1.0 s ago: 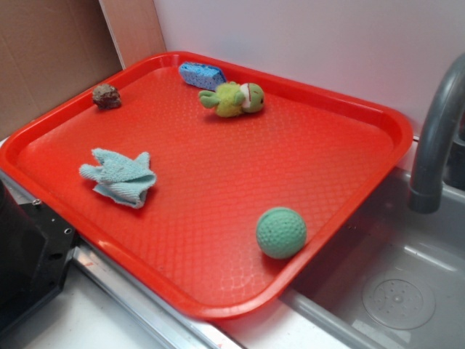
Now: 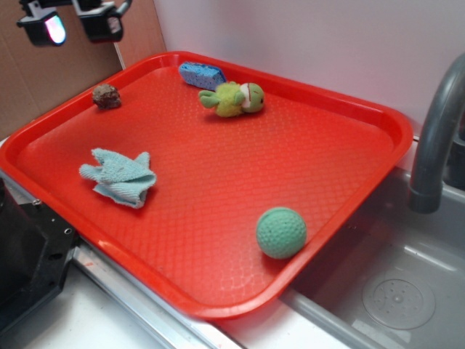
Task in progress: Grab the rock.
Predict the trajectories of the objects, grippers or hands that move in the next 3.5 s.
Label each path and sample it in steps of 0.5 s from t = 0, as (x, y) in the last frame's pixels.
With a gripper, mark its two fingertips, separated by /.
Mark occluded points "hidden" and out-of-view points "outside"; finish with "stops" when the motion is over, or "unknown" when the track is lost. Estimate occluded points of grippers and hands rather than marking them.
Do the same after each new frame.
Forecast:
brown rock: (106, 97) (106, 97) (106, 97) (106, 97) (106, 97) (110, 78) (115, 59) (118, 44)
robot's right gripper: (62, 44)/(108, 41) (71, 43)/(119, 37) (95, 77)/(139, 63) (91, 84)/(134, 64) (85, 94)/(129, 75) (107, 99)/(140, 87) (97, 80)/(134, 67) (118, 52)/(159, 47)

